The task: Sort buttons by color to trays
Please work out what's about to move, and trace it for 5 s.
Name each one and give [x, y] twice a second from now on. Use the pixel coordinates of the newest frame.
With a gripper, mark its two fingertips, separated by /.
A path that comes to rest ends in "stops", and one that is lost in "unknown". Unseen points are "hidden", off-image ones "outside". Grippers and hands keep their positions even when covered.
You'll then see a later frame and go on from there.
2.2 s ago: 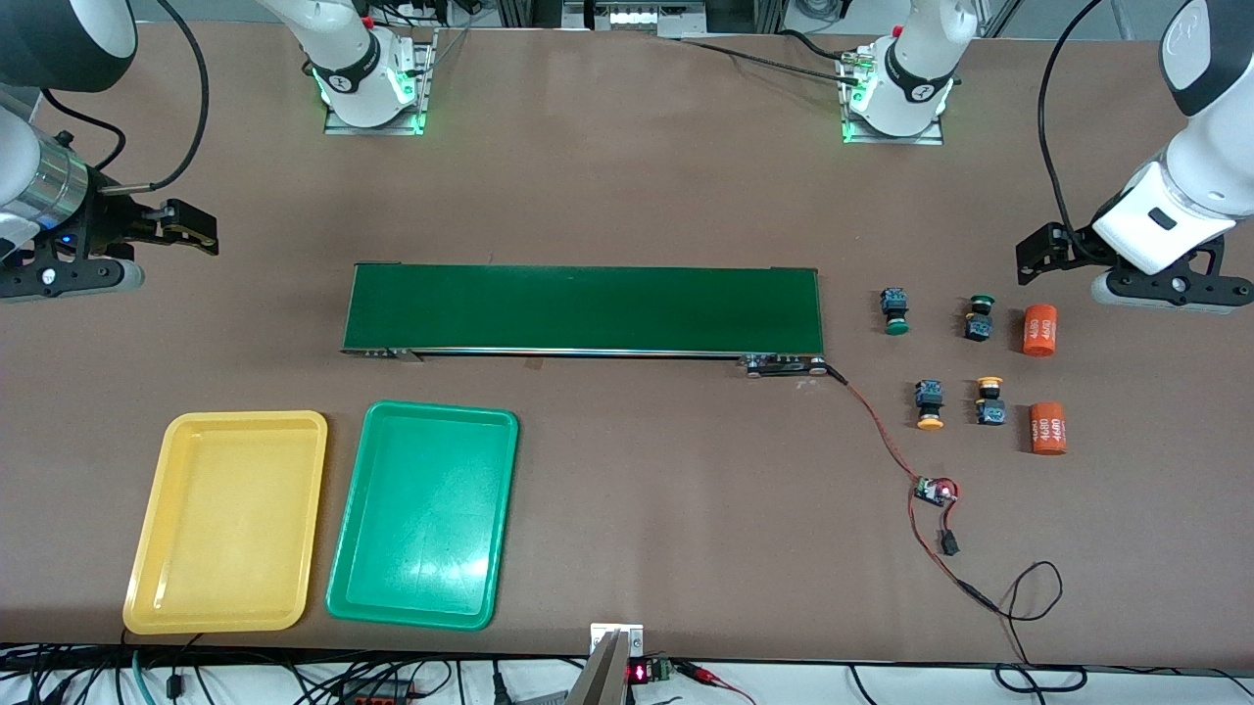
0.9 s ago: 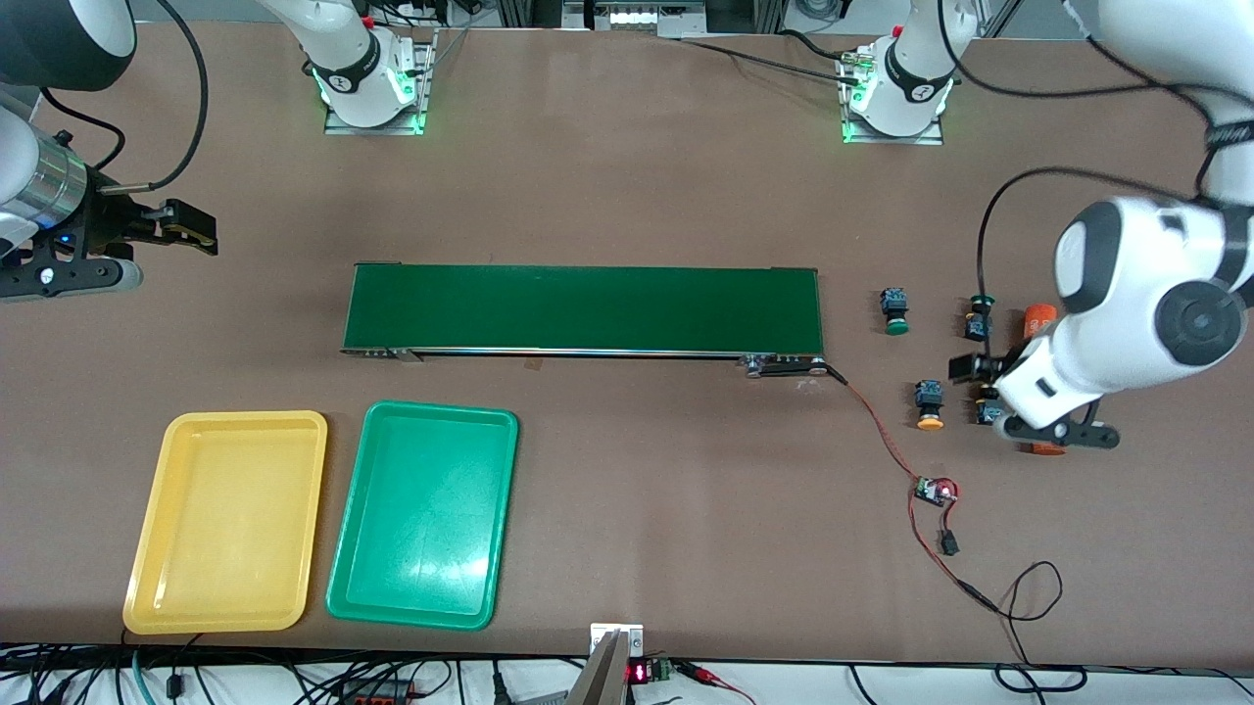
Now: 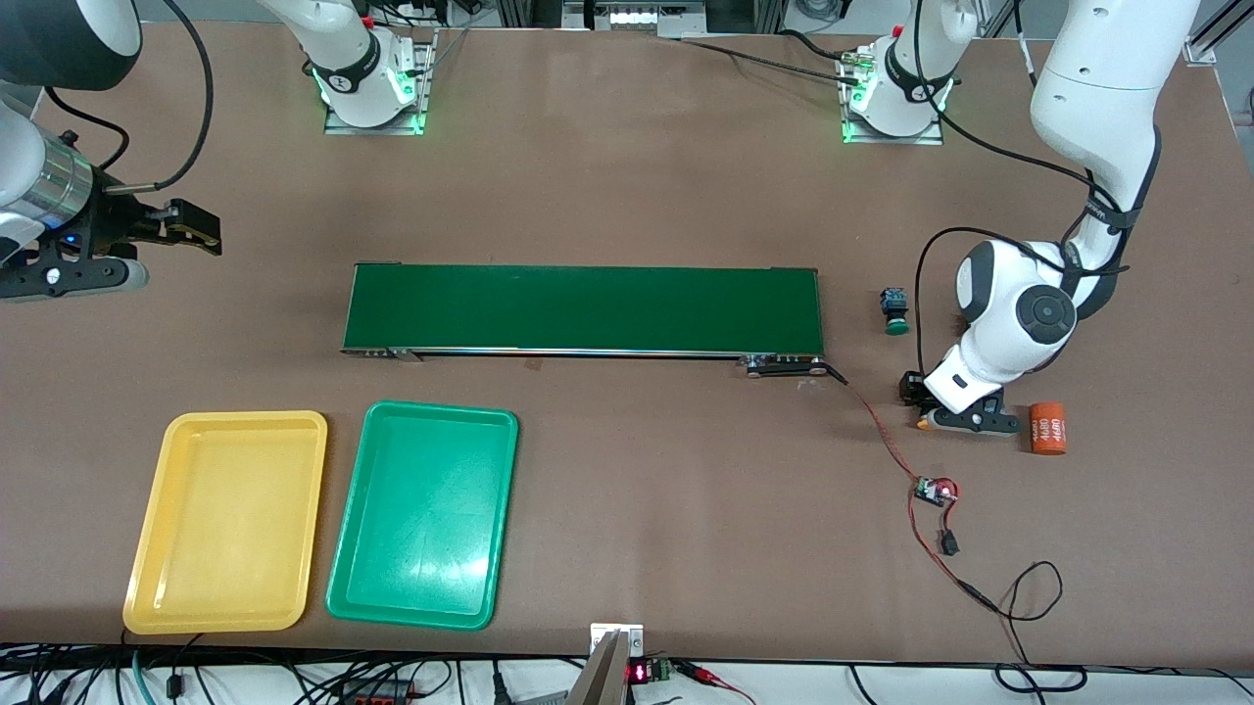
yellow push button: [929, 403] [929, 403] hidden hidden [730, 301] [718, 300] [707, 300] [695, 300] [684, 300] [672, 300] [660, 300]
orange cylinder: [1048, 427] [1048, 427] [1048, 427] [1048, 427] [1048, 427] [1048, 427] [1048, 427] [1049, 427] [1051, 427] [1022, 423] [982, 417]
robot's left gripper: [906, 402]/[946, 406] [917, 398]/[940, 401] [784, 327]/[807, 330] [729, 297]/[760, 299] [755, 324]/[811, 323] [929, 391]/[990, 390] [1034, 432]/[1095, 436] [1027, 439]/[1079, 446] [1025, 440]/[1052, 444] [1025, 428]/[1056, 437] [948, 412]/[973, 433]
robot's right gripper: [137, 256]/[215, 249] [154, 258]/[234, 248] [159, 261]/[238, 250] [159, 261]/[239, 250] [166, 261]/[244, 249] [231, 278]/[303, 269] [260, 293]/[328, 285] [291, 250]/[352, 244] [413, 238]/[471, 239] [486, 262]/[544, 267] [521, 284]/[576, 294]

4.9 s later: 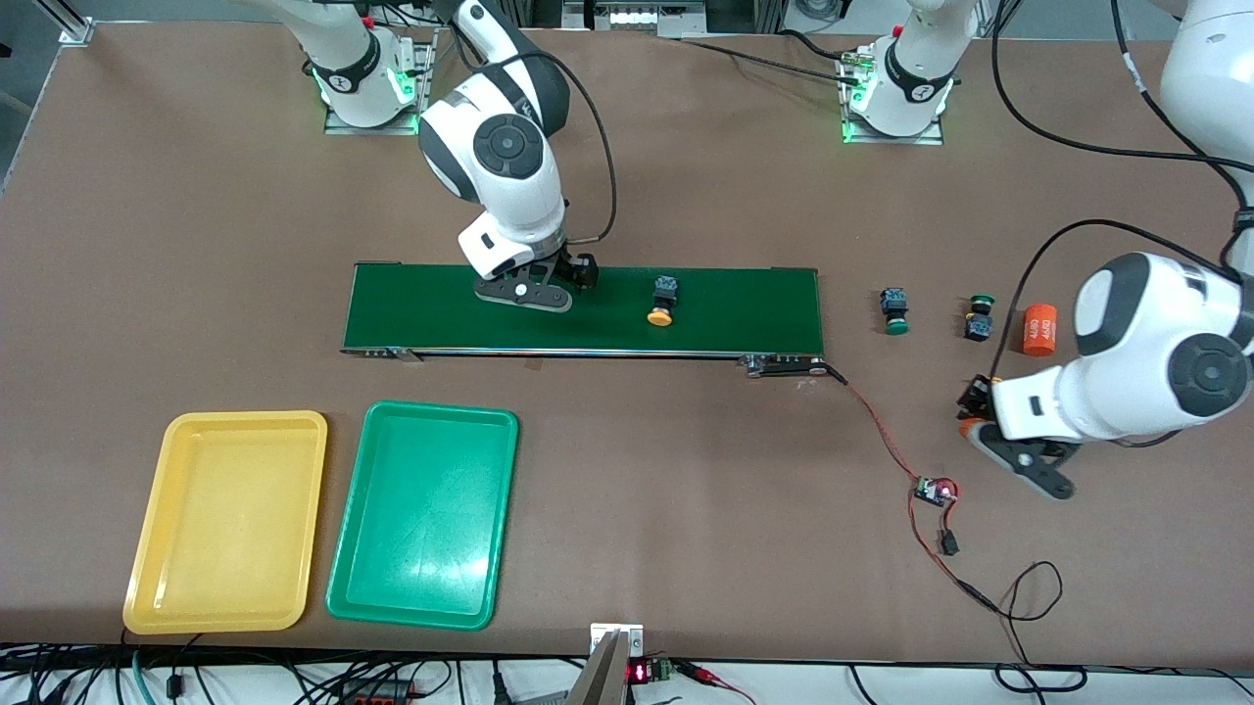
yellow push button: [662, 300] [651, 300] [637, 300] [625, 300] [614, 300] [604, 301] [594, 301] hidden hidden hidden [231, 448]
orange cylinder: [982, 417] hidden hidden [797, 343] [791, 337] [778, 327] [765, 317] [755, 312] [743, 311] [732, 311] [720, 311]
robot's left gripper: [962, 414]/[988, 434] [907, 400]/[922, 429] [876, 389]/[884, 419] [824, 354]/[826, 384] [793, 312]/[791, 340] [769, 303]/[767, 330] [772, 292]/[770, 342] [791, 288]/[792, 343] [881, 308]/[905, 368] [931, 348]/[986, 388] [1011, 385]/[1074, 413]
robot's right gripper: [521, 281]/[576, 290] [524, 289]/[579, 298] [525, 288]/[579, 299] [542, 293]/[596, 305] [547, 296]/[600, 308] [565, 283]/[618, 293] [563, 285]/[615, 295] [565, 294]/[598, 299] [546, 314]/[570, 317] [400, 383]/[427, 382] [241, 433]/[268, 428]

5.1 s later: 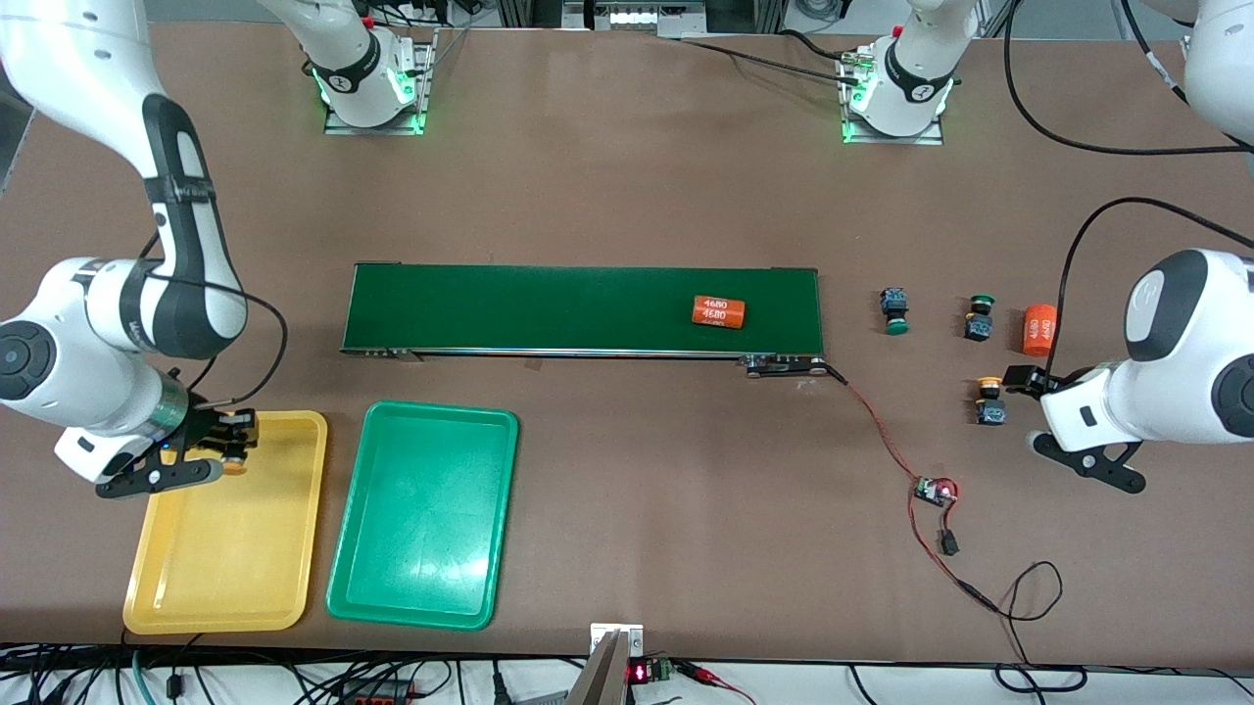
yellow push button: [231, 448] [215, 476] [207, 493] stops
orange cylinder: [717, 311] [705, 311] [692, 311] [678, 309] [667, 309] [654, 308] [642, 307] [630, 307] [617, 307] [605, 307] [593, 306]
yellow push button: [990, 400] [990, 400] [990, 400] [987, 401] [944, 364] hidden hidden hidden [738, 307] [726, 305] [714, 305]
robot's left gripper: [1012, 386]/[1074, 412] [979, 411]/[1034, 419] [971, 408]/[1020, 414] [970, 405]/[993, 407] [929, 376]/[953, 380] [803, 323]/[827, 326] [741, 307]/[764, 308] [740, 325]/[790, 324] [861, 370]/[919, 361] [970, 364]/[1025, 361] [1012, 347]/[1067, 355]
robot's right gripper: [224, 446]/[251, 441] [195, 490]/[222, 484] [188, 497]/[225, 489] [185, 472]/[243, 460] [212, 403]/[273, 397] [202, 318]/[268, 312] [198, 285]/[269, 276] [153, 274]/[225, 276] [166, 274]/[237, 279] [168, 274]/[239, 279] [206, 274]/[275, 276]

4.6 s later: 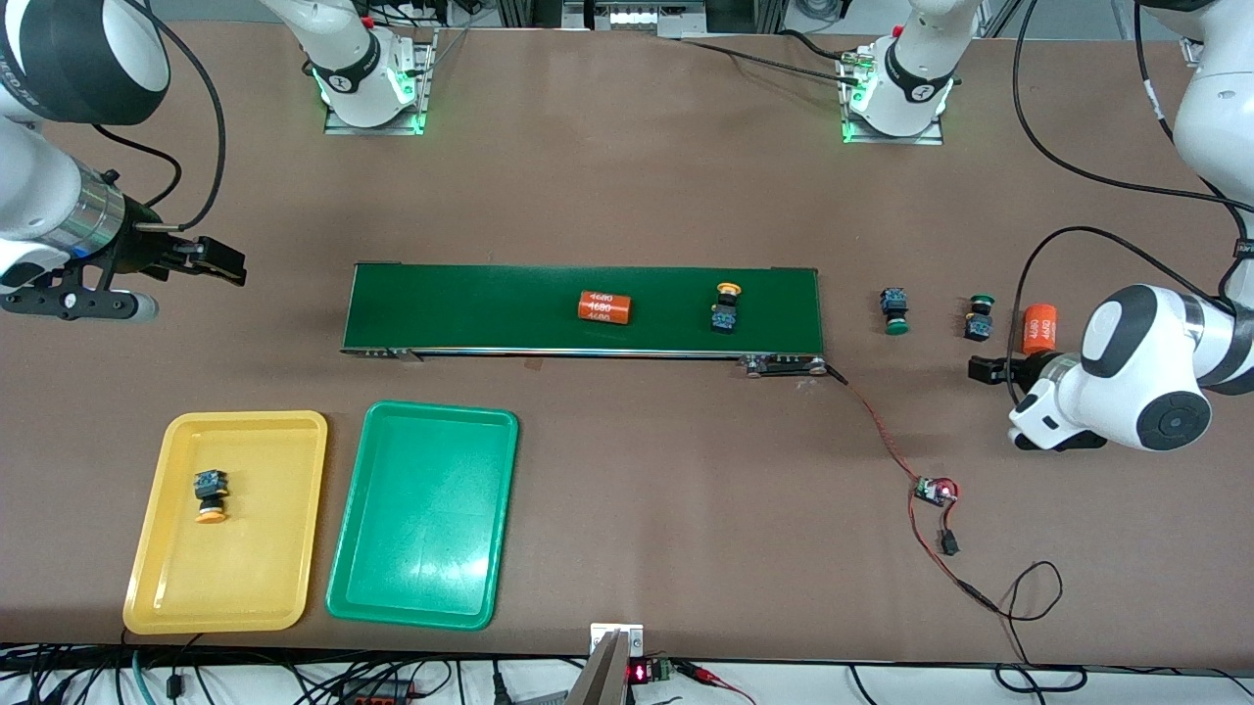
orange cylinder: [604, 307] [591, 306] [581, 305] [569, 305] [556, 305] [545, 305] [534, 305] [521, 305] [510, 305] [500, 304] [488, 304]
yellow push button: [725, 305] [713, 305] [702, 305] [690, 305] [678, 305] [667, 305] [655, 305] [645, 305] [633, 305] [621, 305] [609, 305]
orange cylinder: [1038, 329] [1038, 329] [1038, 329] [1040, 337] [990, 339] [894, 329] [799, 318] [769, 307] [754, 305] [745, 305] [733, 304]
robot's left gripper: [975, 361]/[1029, 359] [1017, 345]/[1072, 353] [1020, 327]/[1069, 339] [1027, 328]/[1054, 335] [1006, 336]/[1028, 357] [872, 320]/[880, 349] [794, 303]/[798, 331] [773, 288]/[777, 323] [794, 274]/[809, 327] [847, 305]/[896, 343] [910, 352]/[975, 372]
robot's right gripper: [169, 274]/[239, 279] [218, 273]/[287, 274] [282, 250]/[350, 251] [279, 250]/[346, 252] [302, 261]/[366, 262] [381, 249]/[440, 252] [448, 260]/[503, 262] [476, 262]/[529, 266] [482, 265]/[536, 270] [494, 276]/[547, 285] [506, 279]/[559, 292]

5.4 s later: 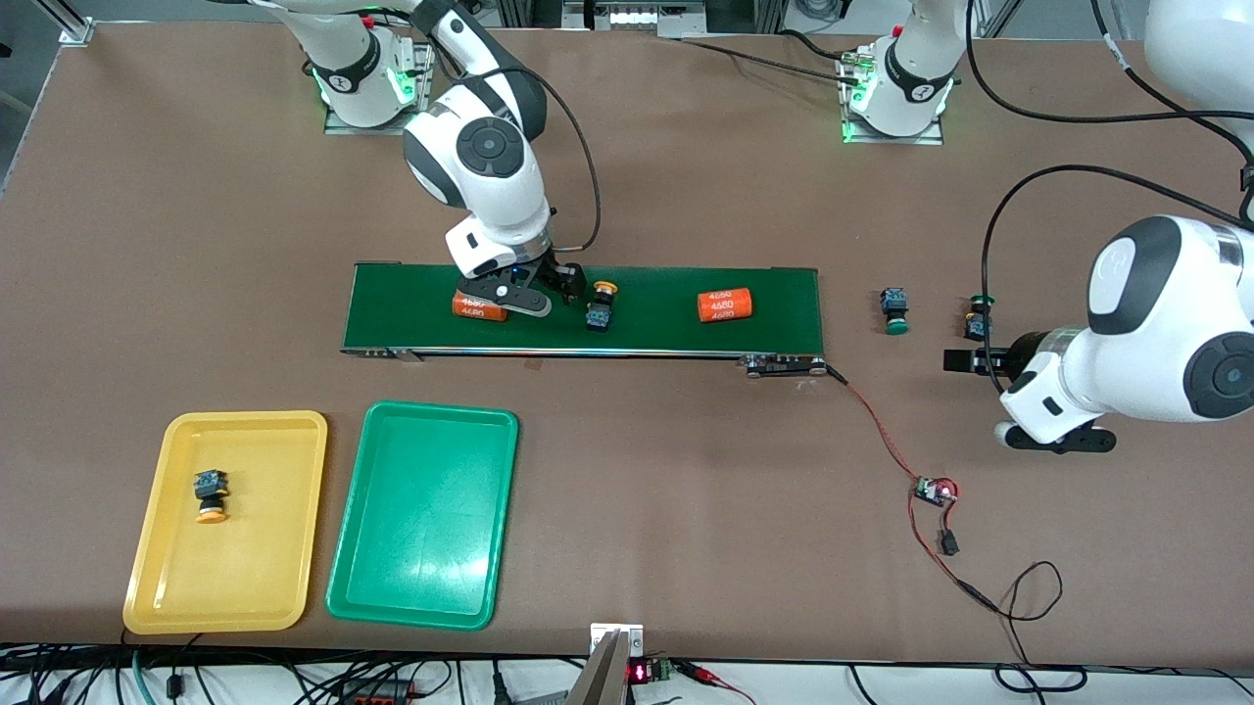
orange cylinder: [480, 304] [467, 304] [454, 304] [442, 304] [430, 304] [419, 304] [408, 304] [395, 303] [383, 302] [372, 303] [358, 307]
yellow push button: [600, 305] [588, 305] [576, 305] hidden hidden hidden hidden [341, 406] [278, 449] [276, 464] [276, 469]
orange cylinder: [723, 304] [711, 304] [699, 304] [687, 304] [675, 304] [664, 304] [652, 304] [639, 304] [627, 303] [615, 302] [603, 302]
green push button: [893, 311] [893, 311] [893, 311] [893, 311] [893, 311] hidden hidden hidden [749, 313] [737, 313] [725, 313]
robot's left gripper: [948, 358]/[1010, 361] [902, 331]/[959, 334] [874, 299]/[923, 299] [868, 302]/[898, 301] [886, 317]/[908, 317] [804, 302]/[826, 305] [759, 301]/[783, 305] [759, 291]/[813, 300] [898, 334]/[957, 331] [956, 323]/[1015, 330] [955, 330]/[1007, 340]
robot's right gripper: [513, 287]/[565, 301] [518, 289]/[571, 300] [517, 291]/[570, 303] [524, 297]/[575, 308] [521, 306]/[571, 316] [531, 318]/[553, 321] [466, 362]/[491, 366] [293, 427]/[319, 425] [257, 473]/[283, 468] [249, 483]/[283, 475] [222, 474]/[284, 464]

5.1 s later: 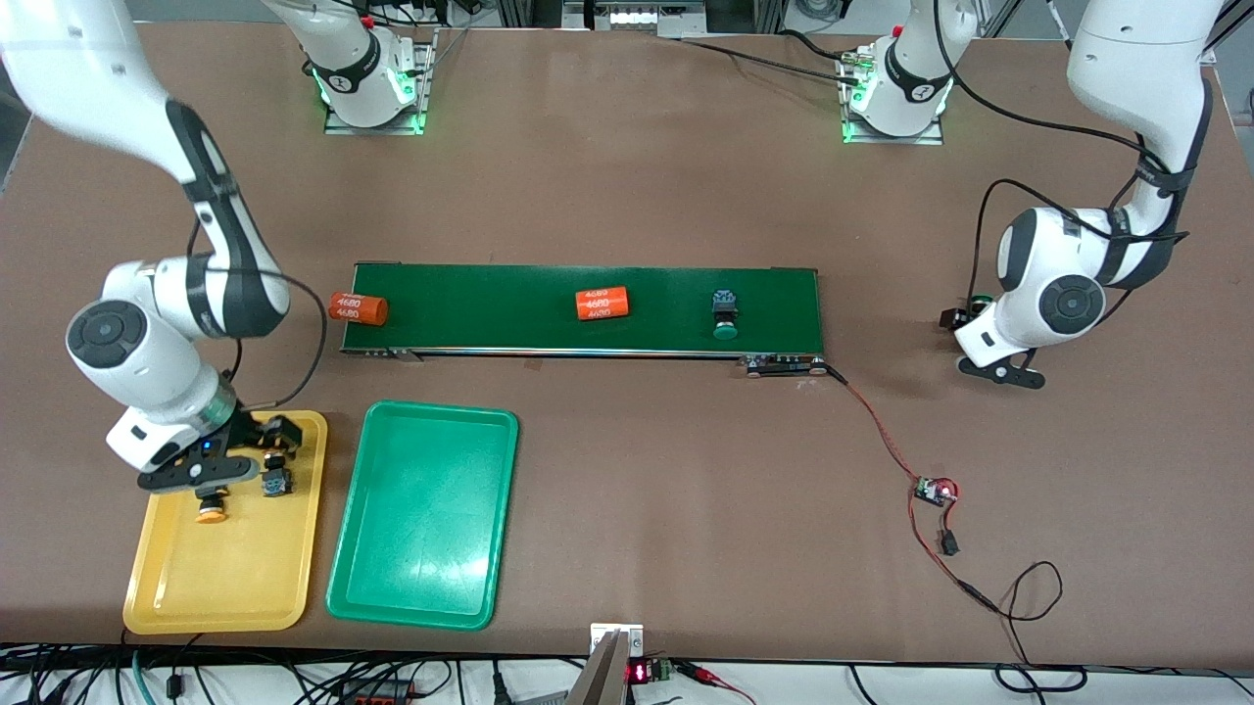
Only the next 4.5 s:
orange cylinder: [357, 307] [340, 306] [323, 305] [306, 304] [312, 294] stops
orange cylinder: [602, 302] [588, 302] [574, 302] [561, 302] [550, 302] [538, 302] [527, 302] [516, 302] [504, 302] [491, 302]
green push button: [723, 313] [710, 313] [697, 313] [684, 313] [672, 313] [662, 313] [650, 313] [638, 312] [626, 312] [614, 311]
green push button: [978, 317] [933, 315] [887, 313] [842, 311] [794, 306] [783, 309] [770, 309] [759, 309] [747, 309] [736, 309]
robot's left gripper: [952, 327]/[1003, 338] [956, 324]/[982, 331] [947, 336]/[972, 343] [825, 326]/[848, 331] [775, 314]/[799, 320] [796, 310]/[851, 325] [907, 279]/[977, 292] [1013, 250]/[1091, 253] stops
robot's right gripper: [226, 465]/[288, 456] [298, 359]/[360, 357] [392, 286]/[452, 288] [436, 273]/[493, 276] [449, 276]/[505, 278] [448, 277]/[504, 279] [445, 277]/[501, 280] [445, 277]/[502, 280] [471, 267]/[526, 270] [504, 268]/[558, 271]

